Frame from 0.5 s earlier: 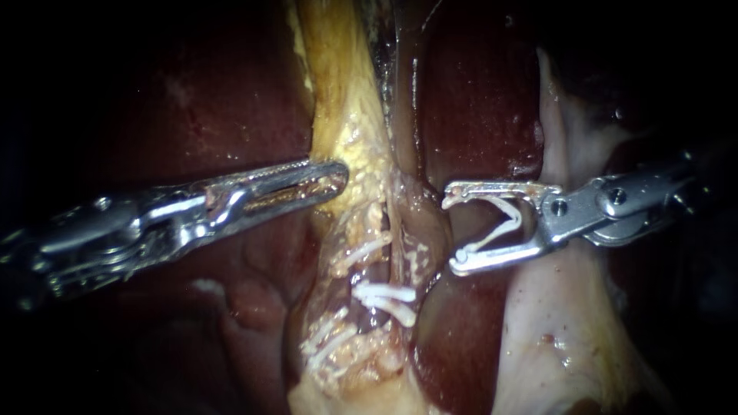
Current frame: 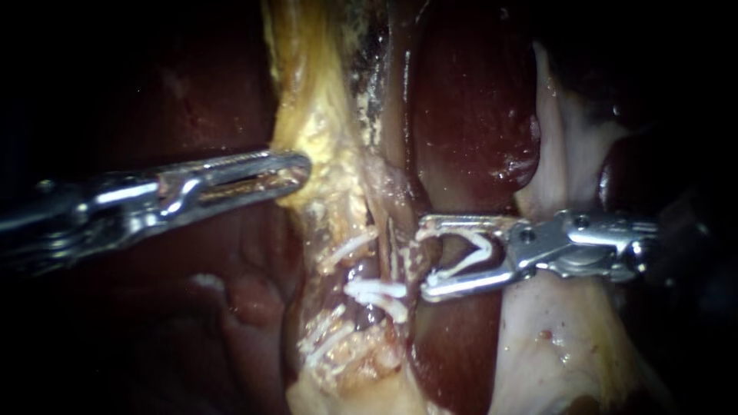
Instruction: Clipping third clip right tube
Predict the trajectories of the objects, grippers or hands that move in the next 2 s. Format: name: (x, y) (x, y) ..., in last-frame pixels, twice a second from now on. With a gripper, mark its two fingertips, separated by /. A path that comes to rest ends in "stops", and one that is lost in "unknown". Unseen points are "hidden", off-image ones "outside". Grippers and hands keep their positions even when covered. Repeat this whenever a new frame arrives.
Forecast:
white surgical clip: (459, 252) (427, 264) (395, 276) (367, 281) (355, 255)
yellowish gallbladder: (316, 112) (304, 111) (292, 110) (283, 110) (283, 111)
left gripper: (309, 163)/(306, 178) (287, 158)/(282, 174) (265, 153)/(259, 170) (247, 149)/(240, 168) (250, 152)/(243, 171)
right gripper: (420, 224)/(423, 294) (388, 239)/(395, 301) (355, 255)/(366, 307) (327, 264)/(340, 306) (312, 244)/(323, 272)

